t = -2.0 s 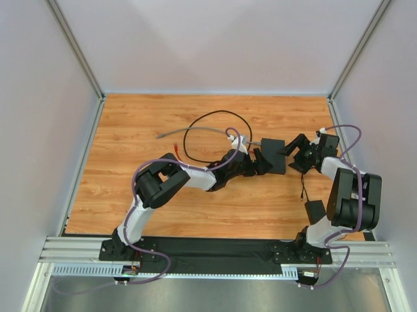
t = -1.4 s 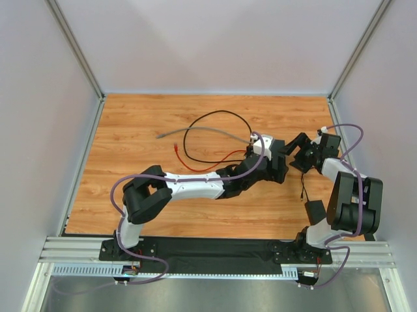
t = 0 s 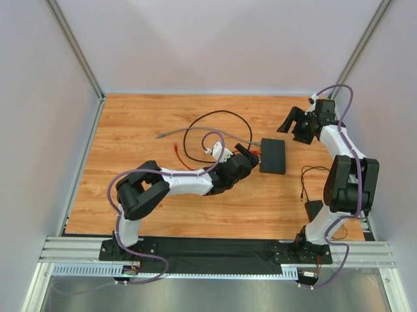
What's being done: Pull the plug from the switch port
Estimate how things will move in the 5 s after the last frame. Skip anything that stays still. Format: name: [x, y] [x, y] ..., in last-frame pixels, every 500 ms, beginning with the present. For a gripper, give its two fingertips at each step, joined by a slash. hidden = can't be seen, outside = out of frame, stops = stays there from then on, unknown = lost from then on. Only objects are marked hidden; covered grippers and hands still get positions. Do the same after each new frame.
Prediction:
robot's left gripper: [243, 169]/[257, 157] [249, 171]/[257, 163] [253, 168]/[258, 161] [254, 165]/[256, 158] [256, 163]/[257, 158] stops
robot's right gripper: [279, 131]/[293, 138] [271, 145]/[278, 148] [272, 144]/[277, 147] [274, 143]/[278, 145] [275, 142]/[278, 144] [275, 142]/[278, 144] stops

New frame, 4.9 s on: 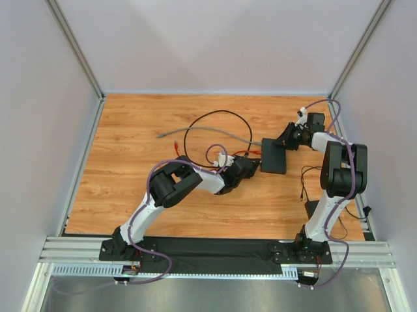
robot's right gripper: [273, 143]/[275, 144] [275, 144]/[277, 145] [272, 147]/[274, 148] [265, 146]/[268, 146] [262, 150]/[266, 150] [264, 151]/[269, 151] [264, 152]/[270, 151] [262, 153]/[272, 151] [264, 152]/[267, 151] stops

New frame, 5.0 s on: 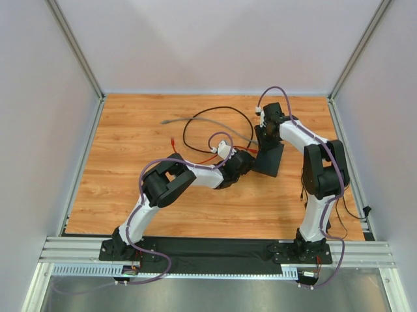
black network switch: [268, 158] [267, 158] [267, 158] [269, 158] [273, 159] [278, 159] stops
black ethernet cable: [216, 131] [217, 130] [217, 129] [217, 129] [217, 130] [217, 130] [211, 132] [179, 141] [155, 143] [153, 144] [152, 147]
grey ethernet cable: [212, 123] [212, 121] [213, 121] [214, 121] [218, 122] [222, 122] stops
robot's left gripper: [251, 159]/[252, 158] [250, 158]/[251, 156] [250, 158]/[251, 156] [250, 158]/[251, 157] [248, 157]/[249, 156] [242, 162]/[243, 161] [224, 151]/[226, 150] [181, 148]/[182, 146] [161, 159]/[162, 158] [157, 168]/[161, 161] [179, 156]/[188, 146]
robot's right gripper: [261, 151]/[267, 150] [264, 156]/[274, 156] [255, 153]/[269, 153] [257, 156]/[270, 155] [266, 157]/[279, 156] stops

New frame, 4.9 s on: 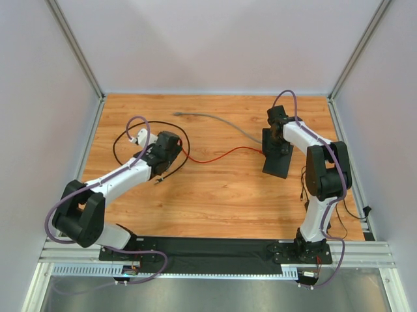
robot's left gripper: [167, 159]/[176, 148] [227, 158]/[234, 153] [253, 154]/[260, 149] [257, 156]/[263, 149] [260, 158]/[264, 153] [263, 158]/[267, 154] [263, 158]/[266, 154] [263, 158]/[265, 153] [262, 157]/[264, 153] stops
robot's right gripper: [267, 156]/[280, 156] [271, 145]/[284, 147] [275, 142]/[289, 144] [281, 140]/[295, 141] [277, 136]/[291, 137] [274, 140]/[286, 140] [270, 141]/[283, 142] [271, 142]/[283, 142] [271, 145]/[281, 145] [269, 147]/[280, 147] [273, 129]/[286, 131]

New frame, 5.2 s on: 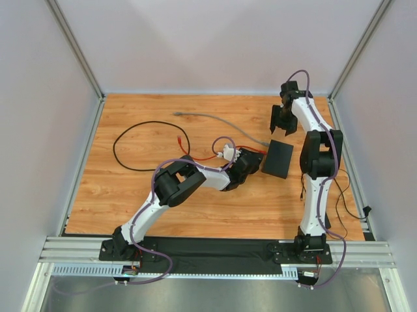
red ethernet cable: [218, 151] [218, 151] [218, 151] [218, 151] [218, 151] [218, 151] [218, 151] [218, 151] [214, 147] [202, 141] [177, 141]
robot's left gripper: [259, 158]/[262, 154] [260, 158]/[262, 153] [260, 158]/[262, 154] [260, 158]/[262, 155] [260, 160]/[262, 156] [260, 159]/[262, 157] [262, 158]/[263, 158] [262, 158]/[263, 158] [261, 158]/[262, 157] [242, 151]/[242, 151] [197, 141]/[197, 140]
robot's right gripper: [273, 133]/[285, 135] [270, 139]/[282, 141] [269, 143]/[280, 146] [269, 146]/[280, 148] [271, 142]/[282, 145] [270, 138]/[282, 140] [268, 155]/[280, 155] stops

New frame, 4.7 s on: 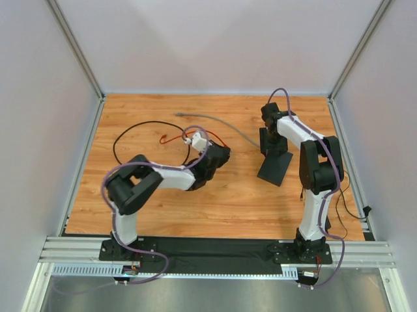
red ethernet cable: [195, 138] [161, 143] [155, 139] stops
robot's left gripper: [227, 148]/[228, 148] [193, 160]/[193, 159] [194, 153]/[206, 140] [231, 143]/[238, 139] [259, 152]/[263, 149] [261, 154]/[267, 150] [262, 154]/[267, 149] [264, 153]/[268, 149] [264, 153]/[266, 150] stops
robot's right gripper: [267, 156]/[279, 155] [265, 155]/[277, 155] [265, 156]/[277, 157] [272, 149]/[285, 151] [272, 145]/[285, 148] [274, 145]/[286, 147] [274, 146]/[286, 147] [273, 144]/[285, 146] [269, 150]/[279, 152] stops

